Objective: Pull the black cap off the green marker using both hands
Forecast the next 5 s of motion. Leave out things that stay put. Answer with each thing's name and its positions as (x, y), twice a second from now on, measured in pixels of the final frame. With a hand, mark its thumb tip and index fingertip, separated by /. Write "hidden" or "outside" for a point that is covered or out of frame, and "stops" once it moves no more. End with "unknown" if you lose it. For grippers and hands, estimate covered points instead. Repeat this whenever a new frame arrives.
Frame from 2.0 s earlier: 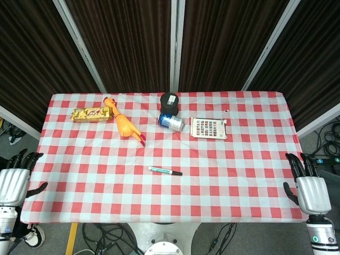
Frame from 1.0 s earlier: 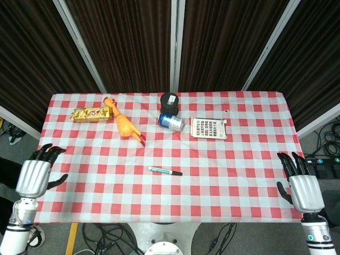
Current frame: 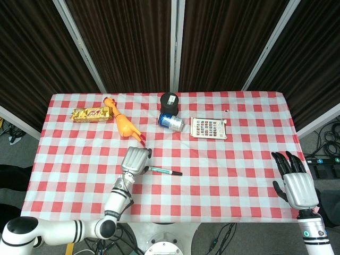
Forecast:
green marker: (161, 171) (161, 171) (161, 171) (161, 168) (161, 167) (168, 165) (179, 164) stops
black marker cap: (177, 173) (177, 173) (177, 173) (176, 167) (177, 166) (184, 163) (197, 162) (200, 160) (198, 160) stops
left robot hand: (148, 167)/(150, 157) (153, 170)/(155, 162) (153, 172)/(156, 165) (153, 171)/(155, 164) (154, 171)/(155, 164) (160, 170)/(161, 162) (171, 169)/(172, 161) (173, 167)/(174, 160) (171, 167)/(172, 159) stops
right robot hand: (274, 181)/(272, 153) (275, 180)/(272, 152) (276, 181)/(274, 152) (276, 181)/(275, 152) (277, 181)/(276, 152) (273, 179)/(270, 149) (239, 167)/(232, 145) (211, 163)/(204, 150) (206, 164)/(199, 155) (203, 165)/(197, 156) (199, 166)/(193, 157)

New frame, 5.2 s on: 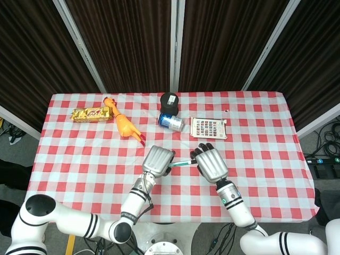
green marker: (181, 164) (181, 164) (181, 164) (181, 165) (179, 164) (169, 164) (160, 164) stops
black marker cap: (197, 161) (198, 162) (198, 163) (198, 163) (199, 162) (206, 161) (208, 162) (202, 162) (198, 161) stops
left robot hand: (171, 168)/(172, 161) (171, 168)/(172, 161) (172, 169)/(172, 162) (172, 170)/(172, 162) (169, 169)/(169, 162) (159, 169)/(159, 162) (151, 169)/(151, 162) (150, 169)/(150, 162) (150, 168)/(150, 161) (151, 168)/(152, 161) (150, 166)/(154, 156)
right robot hand: (198, 166)/(192, 158) (197, 166)/(191, 159) (196, 166)/(191, 160) (196, 166)/(191, 160) (197, 165)/(193, 159) (203, 164)/(200, 158) (206, 165)/(203, 159) (204, 167)/(199, 158) (213, 166)/(207, 147) (226, 165)/(223, 140) (232, 169)/(229, 143)

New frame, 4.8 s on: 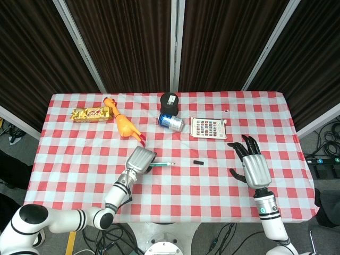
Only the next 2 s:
left robot hand: (151, 167)/(154, 160) (142, 161)/(146, 147) (104, 152)/(103, 134) (69, 176)/(66, 156) (61, 184)/(56, 164)
right robot hand: (231, 169)/(228, 144) (234, 170)/(233, 144) (244, 176)/(244, 150) (264, 190)/(265, 164) (278, 196)/(277, 169)

